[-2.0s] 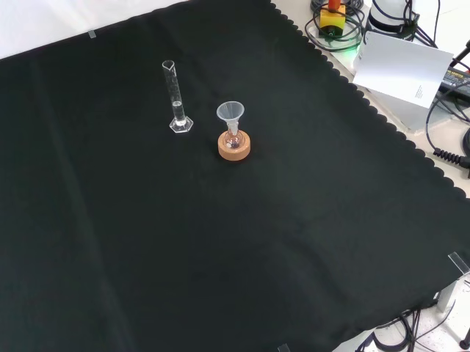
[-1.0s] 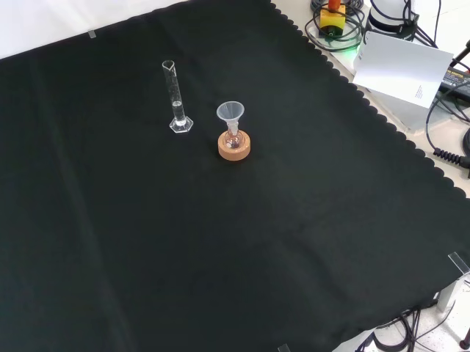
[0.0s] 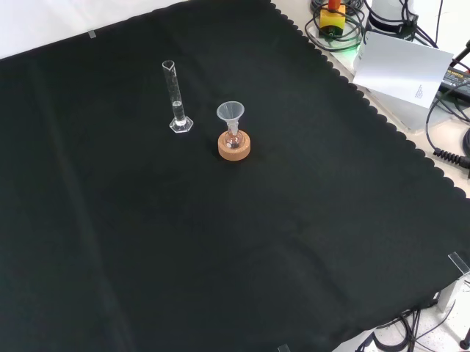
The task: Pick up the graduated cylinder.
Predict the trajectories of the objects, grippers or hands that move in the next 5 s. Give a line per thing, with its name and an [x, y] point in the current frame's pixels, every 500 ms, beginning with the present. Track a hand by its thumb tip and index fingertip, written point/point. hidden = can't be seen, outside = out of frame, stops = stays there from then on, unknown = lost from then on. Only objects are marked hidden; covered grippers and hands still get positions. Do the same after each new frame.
white five-fingered robot hand: outside outside [187, 28]/[145, 22] [185, 26]/[144, 17] [184, 23]/[143, 12] [185, 27]/[143, 14] [191, 54]/[146, 43] [198, 82]/[149, 72] [194, 88]/[145, 77] [192, 90]/[145, 80] [190, 92]/[145, 86]

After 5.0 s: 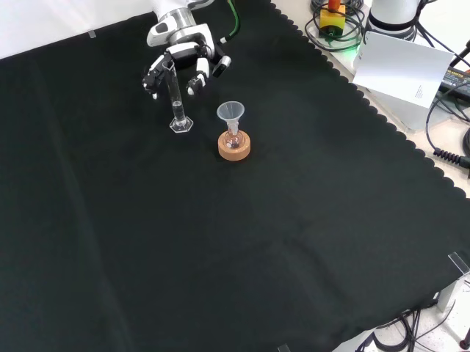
clear glass graduated cylinder: [175, 98] [175, 98] [175, 98] [175, 98] [175, 98] [175, 98] [175, 98] [175, 98] [174, 97] [175, 95] [173, 88]
white five-fingered robot hand: [190, 92]/[145, 86] [191, 93]/[148, 89] [190, 95]/[153, 95] [189, 96]/[154, 95] [189, 97]/[154, 96] [187, 97]/[154, 98] [186, 98]/[154, 98] [184, 99]/[155, 98] [182, 100]/[157, 98] [184, 101]/[162, 98] [183, 96]/[164, 93]

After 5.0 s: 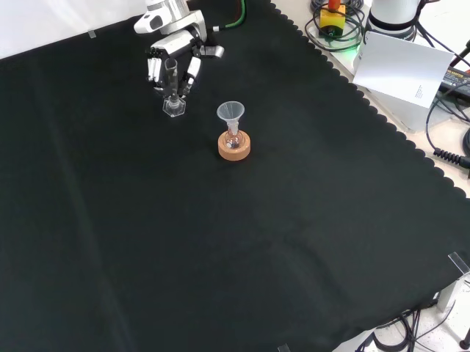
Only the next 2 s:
clear glass graduated cylinder: [173, 88] [176, 84] [181, 76] [189, 68] [196, 63]
white five-fingered robot hand: [183, 96]/[164, 93] [186, 91]/[168, 91] [191, 83]/[173, 83] [200, 74]/[181, 75] [207, 69]/[188, 70]

